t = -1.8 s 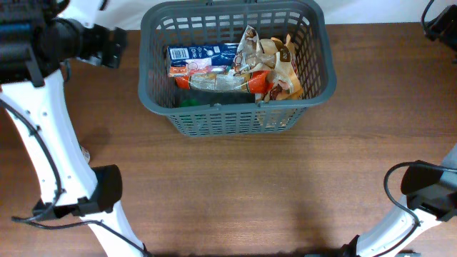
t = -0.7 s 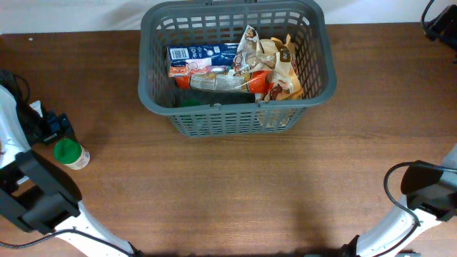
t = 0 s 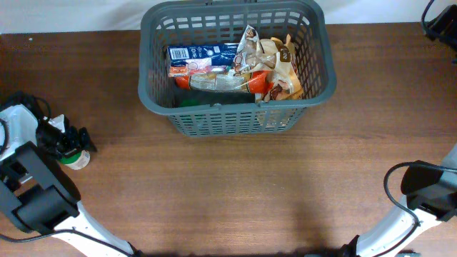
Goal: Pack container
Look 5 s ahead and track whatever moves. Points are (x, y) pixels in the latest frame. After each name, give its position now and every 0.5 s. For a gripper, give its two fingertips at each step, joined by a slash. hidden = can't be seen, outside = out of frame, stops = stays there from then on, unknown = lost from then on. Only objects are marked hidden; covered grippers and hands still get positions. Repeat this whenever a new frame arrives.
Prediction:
small jar with green lid: (72, 154) (73, 154) (78, 151) (128, 54) (214, 49) hidden hidden (225, 107) stops
robot's left gripper: (70, 170)/(98, 155) (70, 168)/(89, 159) (77, 165)/(93, 157) (56, 23)/(80, 27) (220, 45)/(228, 64) (217, 88)/(220, 105) (217, 107)/(218, 123) (210, 81)/(219, 112) outside/(165, 15) (12, 66)/(56, 52) (15, 81)/(57, 65)

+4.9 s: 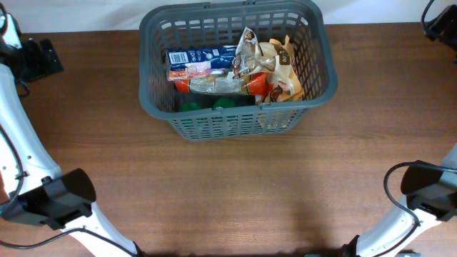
robot's left gripper: (15, 81)/(57, 65) (15, 81)/(57, 65) (15, 81)/(57, 65) (15, 81)/(57, 65) (15, 81)/(57, 65) (15, 81)/(57, 65) (28, 81)/(71, 67) (82, 59)/(132, 59) (125, 152)/(164, 155) (128, 162)/(167, 165) (127, 159)/(166, 163)
robot's right gripper: (427, 28)/outside (386, 18)/(432, 32) (392, 143)/(443, 157) (342, 163)/(377, 173) stops

